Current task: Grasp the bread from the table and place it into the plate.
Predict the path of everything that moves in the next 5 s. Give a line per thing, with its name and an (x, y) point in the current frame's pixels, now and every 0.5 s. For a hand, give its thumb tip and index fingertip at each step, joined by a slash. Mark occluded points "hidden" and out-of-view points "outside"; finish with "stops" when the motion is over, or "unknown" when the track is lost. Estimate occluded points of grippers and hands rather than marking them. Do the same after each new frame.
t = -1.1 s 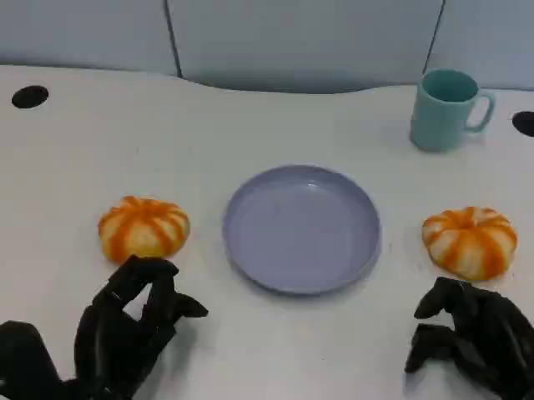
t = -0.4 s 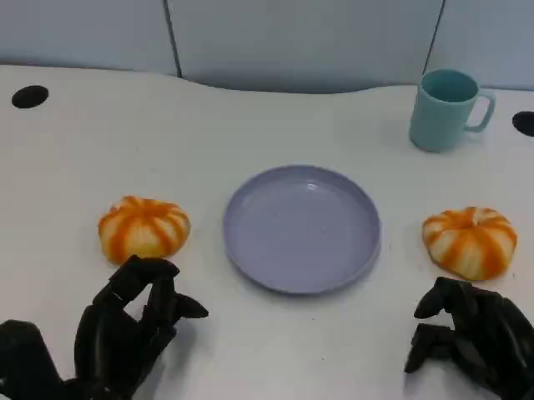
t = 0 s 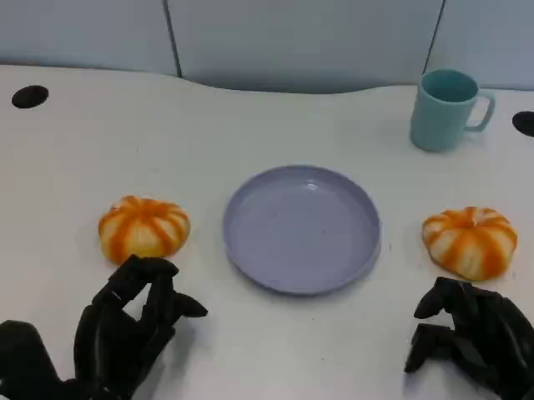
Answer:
orange striped bread roll: (143, 231) (143, 231) (143, 231) (143, 231) (143, 231) (143, 231) (143, 231) (147, 233) (146, 236) (170, 186) (241, 185)
left robot hand: (206, 312)/(177, 271) (205, 303)/(191, 249) (185, 304)/(189, 205) (166, 288)/(176, 199) (147, 272)/(163, 192) (145, 262)/(164, 198) (147, 256)/(164, 208) (146, 255)/(168, 215) (140, 260)/(161, 223) (164, 218)/(180, 169) (232, 217)/(252, 172)
right robot hand: (407, 371)/(416, 316) (403, 367)/(412, 313) (392, 362)/(400, 308) (391, 362)/(399, 308) (390, 362)/(398, 308) (390, 363)/(399, 310) (393, 373)/(402, 317) (398, 383)/(408, 327) (400, 383)/(410, 327) (398, 378)/(407, 323) (398, 376)/(407, 321)

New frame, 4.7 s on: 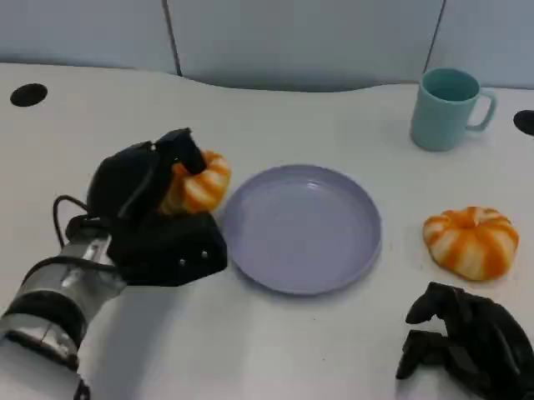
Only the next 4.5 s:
orange striped bread roll: (189, 184) (276, 186) (300, 208) (295, 227) (289, 243) (282, 248) stops
left robot hand: (184, 217)/(199, 170) (264, 217)/(288, 174) (284, 237)/(314, 199) (288, 240)/(322, 194) (293, 240)/(326, 181) (291, 231)/(314, 146) (271, 234)/(278, 159) (252, 251)/(239, 205) (231, 301)/(215, 248) (219, 330)/(201, 274)

